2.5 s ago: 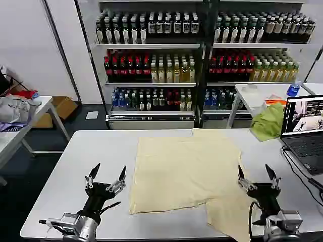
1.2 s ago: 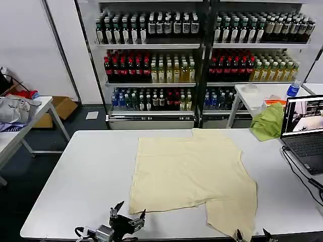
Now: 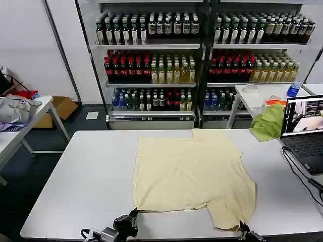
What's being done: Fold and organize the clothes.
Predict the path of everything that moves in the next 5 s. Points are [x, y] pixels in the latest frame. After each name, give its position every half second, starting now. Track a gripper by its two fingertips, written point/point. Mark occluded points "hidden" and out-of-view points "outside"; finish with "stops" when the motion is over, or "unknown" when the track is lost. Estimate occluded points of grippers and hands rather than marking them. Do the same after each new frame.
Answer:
pale yellow T-shirt: [194, 177] [194, 177] [191, 173] [188, 170] [187, 165] [188, 164] [188, 163] [188, 163] [188, 163] [188, 165] [187, 167]
robot's left gripper: [138, 213]/[139, 213] [136, 208]/[136, 208] [128, 196]/[128, 196] [130, 192]/[130, 192] [134, 185]/[134, 185] [137, 173]/[137, 173] [129, 167]/[145, 174] [127, 171]/[143, 178] [133, 183]/[133, 183] [133, 184]/[134, 185] [132, 187]/[132, 188]
robot's right gripper: [240, 224]/[240, 224] [246, 210]/[246, 210] [247, 192]/[247, 192] [244, 174]/[244, 174] [242, 161]/[242, 161] [235, 157]/[235, 157] [221, 162]/[238, 159] [229, 167]/[247, 165] [247, 186]/[247, 186] [246, 191]/[246, 191] [248, 195]/[248, 195]

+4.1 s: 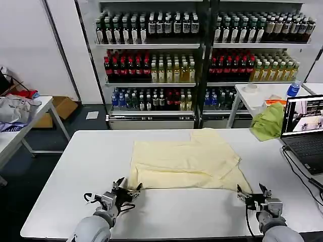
pale yellow T-shirt: [188, 163] [187, 165] [187, 169] [186, 182] [185, 190] [184, 191] stops
robot's left gripper: [133, 183]/[133, 184] [133, 185]/[133, 185] [131, 189]/[131, 189] [124, 203]/[124, 203] [110, 215]/[129, 224] [105, 201]/[124, 209] [109, 175]/[126, 180] [115, 162]/[130, 164] [126, 166]/[128, 166] [128, 169]/[129, 169] [130, 169]/[130, 169]
robot's right gripper: [247, 188]/[247, 188] [247, 191]/[247, 191] [248, 197]/[248, 197] [252, 211]/[252, 211] [244, 207]/[264, 203] [241, 181]/[261, 178] [226, 154]/[243, 153] [210, 145]/[225, 144] [204, 145]/[214, 144] [207, 147]/[207, 147] [206, 144]/[206, 144]

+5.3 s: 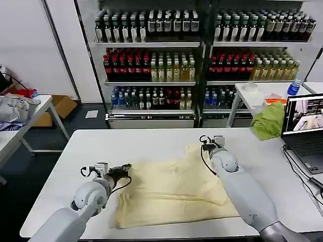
pale yellow T-shirt: [182, 190] [183, 188] [186, 190] [186, 197] [187, 198] [188, 198] [188, 198] [188, 198] [188, 198] [188, 198] [182, 196]
robot's left gripper: [130, 165]/[130, 165] [128, 160]/[129, 160] [127, 166]/[128, 166] [130, 182]/[130, 182] [122, 187]/[138, 191] [122, 189]/[138, 193] [118, 191]/[135, 194] [118, 195]/[135, 195] [127, 195]/[130, 195] [131, 199]/[133, 199] [126, 193]/[127, 192]
robot's right gripper: [208, 137]/[208, 137] [216, 133]/[216, 133] [226, 146]/[226, 146] [230, 166]/[230, 166] [222, 179]/[239, 175] [223, 182]/[241, 179] [230, 184]/[249, 181] [236, 193]/[257, 190] [237, 199]/[259, 196] [238, 199]/[260, 197] [239, 198]/[262, 196]

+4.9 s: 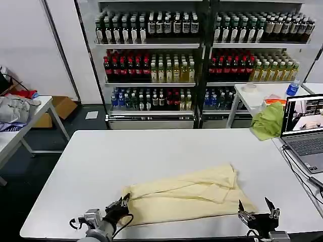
pale yellow T-shirt: [188, 198] [157, 191] [148, 190] [159, 189] [167, 189] [169, 190] stops
robot's left gripper: [129, 196]/[130, 196] [102, 179]/[103, 178] [101, 168]/[102, 168] [133, 165]/[134, 164] [160, 165]/[161, 165] [171, 171]/[179, 165] [172, 172]/[184, 165] [159, 170]/[171, 164] [136, 181]/[149, 176] [137, 187]/[150, 182] [151, 181]/[151, 180]

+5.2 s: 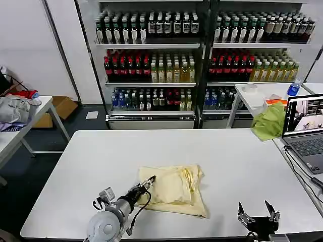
pale yellow T-shirt: [171, 190] [168, 190] [152, 186] [96, 174] [89, 168] [121, 176] [148, 175] [161, 174] [165, 174] stops
robot's left gripper: [151, 180]/[151, 180] [152, 177]/[152, 177] [141, 173]/[141, 173] [75, 151]/[76, 150] [94, 154]/[94, 155] [143, 167]/[143, 168] [176, 164]/[176, 164] [185, 157]/[200, 162] [167, 158]/[182, 159] [107, 158]/[125, 157] [95, 162]/[114, 162]
robot's right gripper: [239, 201]/[261, 200] [240, 201]/[262, 200] [238, 199]/[261, 198] [234, 192]/[255, 190] [235, 191]/[257, 189] [236, 194]/[258, 193] [237, 192]/[259, 192] [236, 189]/[258, 189] [230, 183]/[252, 181] [227, 176]/[248, 174] [221, 172]/[241, 171]

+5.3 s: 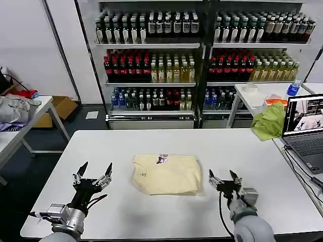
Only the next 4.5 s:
pale yellow T-shirt: [168, 174] [168, 174] [166, 174] [168, 172] [173, 171] [177, 170] stops
robot's left gripper: [91, 164]/[112, 165] [89, 166]/[109, 167] [89, 166]/[109, 167] [90, 166]/[110, 167] [94, 168]/[113, 169] [100, 172]/[119, 174] [103, 172]/[122, 174] [105, 172]/[125, 172] [102, 171]/[122, 172] [99, 171]/[119, 171]
robot's right gripper: [209, 168]/[226, 169] [186, 163]/[200, 166] [185, 163]/[185, 163] [188, 163]/[188, 163] [197, 159]/[197, 159] [194, 154]/[208, 157] [213, 152]/[230, 152] [221, 161]/[240, 159] [219, 166]/[240, 163] [217, 166]/[238, 163]

